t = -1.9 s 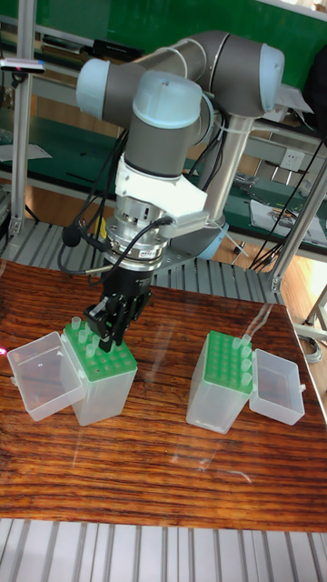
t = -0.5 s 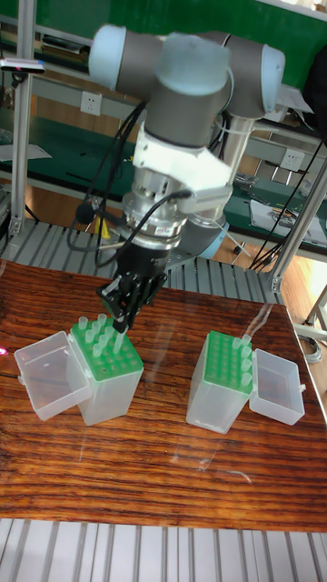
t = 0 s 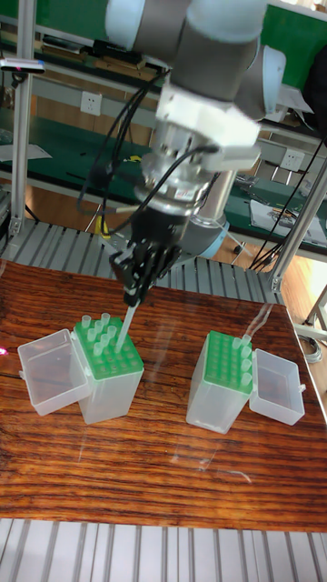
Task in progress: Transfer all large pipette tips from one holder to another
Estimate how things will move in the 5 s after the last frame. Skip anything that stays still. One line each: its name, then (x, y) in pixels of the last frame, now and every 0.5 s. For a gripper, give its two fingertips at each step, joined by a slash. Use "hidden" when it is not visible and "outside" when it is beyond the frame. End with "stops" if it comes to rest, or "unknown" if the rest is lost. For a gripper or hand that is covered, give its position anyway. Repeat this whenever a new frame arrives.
large translucent pipette tip: (125, 329) (147, 316) (168, 302) (176, 309) (185, 316) (201, 318) (223, 317) (245, 316) (250, 318) (251, 320) (252, 321)
black two-finger gripper: (130, 305)/(138, 302) (152, 289)/(161, 287) (174, 273)/(183, 272) (183, 279)/(192, 278) (191, 285)/(200, 285) (208, 288)/(217, 288) (230, 289)/(239, 289) (252, 289)/(262, 289) (257, 291)/(267, 292) (258, 293)/(268, 293) (259, 294)/(269, 294)

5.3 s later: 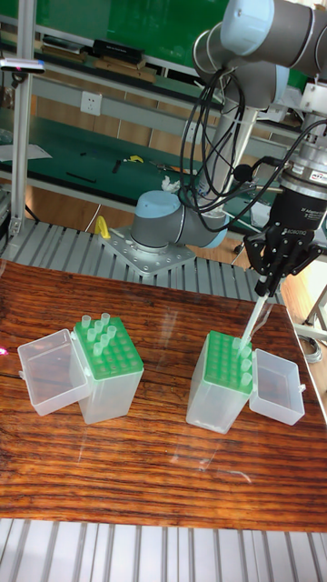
large translucent pipette tip: (252, 321) (251, 322) (249, 324) (248, 326) (248, 329) (240, 348) (230, 371) (228, 375) stops
black two-finger gripper: (260, 295)/(270, 295) (258, 296)/(268, 297) (256, 298)/(266, 299) (255, 300)/(265, 301) (254, 304)/(265, 305) (254, 305)/(266, 306) (253, 307)/(267, 307) (223, 315)/(236, 315) (186, 325)/(197, 324) (148, 335)/(158, 333) (132, 338)/(147, 336)

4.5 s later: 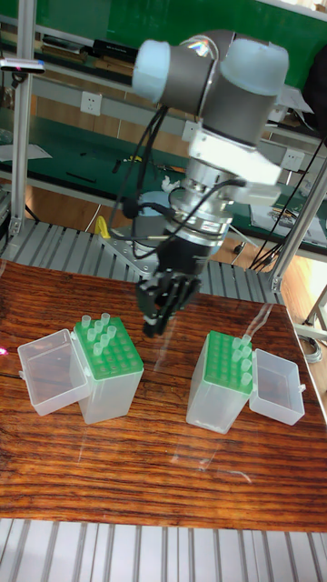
black two-finger gripper: (148, 335)/(158, 333) (132, 338)/(147, 336) (116, 340)/(137, 339) (100, 342)/(126, 342) (97, 346)/(119, 346) (93, 350)/(113, 350) (91, 354)/(108, 354) (91, 354)/(107, 354) stops

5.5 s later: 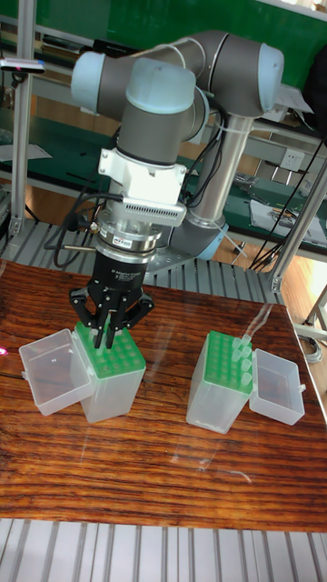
large translucent pipette tip: (98, 365) (100, 356) (103, 347) (106, 337) (111, 325) (116, 314) (132, 309) (165, 315) (198, 320) (226, 326) (217, 326)
clear tip holder with green rack: (94, 372) (94, 372) (95, 372) (96, 371) (97, 370) (98, 368) stops
black two-finger gripper: (97, 348)/(109, 349) (100, 338)/(112, 338) (103, 327)/(116, 328) (108, 316)/(120, 317) (113, 303)/(125, 304) (119, 290)/(131, 291) (135, 284)/(147, 285) (167, 288)/(180, 288) (199, 292)/(212, 292) (227, 298)/(239, 298) (220, 298)/(232, 298)

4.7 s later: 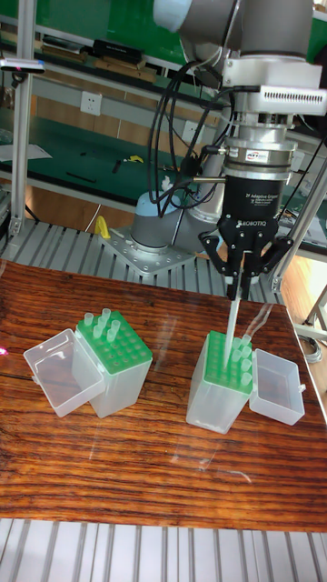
large translucent pipette tip: (231, 328) (207, 325) (203, 326) (229, 332) (255, 338) (254, 340) (252, 341) (250, 341) (247, 343) (244, 347) (243, 350)
black two-finger gripper: (232, 300)/(244, 300) (213, 297)/(224, 297) (212, 298)/(223, 298) (238, 306)/(249, 305) (264, 313)/(275, 313) (263, 314)/(274, 314) (261, 315)/(272, 315) (259, 316)/(270, 316) (257, 318)/(268, 318) (254, 322)/(265, 323) (252, 326)/(263, 327)

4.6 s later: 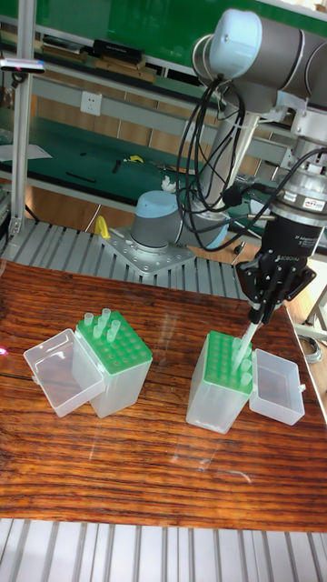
large translucent pipette tip: (228, 375) (229, 375) (229, 374) (234, 376) (246, 384) (257, 391) (262, 394) stops
large translucent pipette tip: (244, 347) (242, 351) (240, 355) (242, 364) (249, 381) (257, 398) (260, 405) stops
clear tip holder with green rack: (237, 384) (236, 384) (236, 384) (238, 386) (245, 392) (251, 397) (254, 399) stops
black two-finger gripper: (254, 322)/(265, 323) (252, 328)/(263, 328) (250, 333)/(260, 333) (248, 334)/(259, 334) (246, 330)/(259, 330) (244, 326)/(259, 325) (245, 324)/(259, 324) (247, 323)/(260, 323) stops

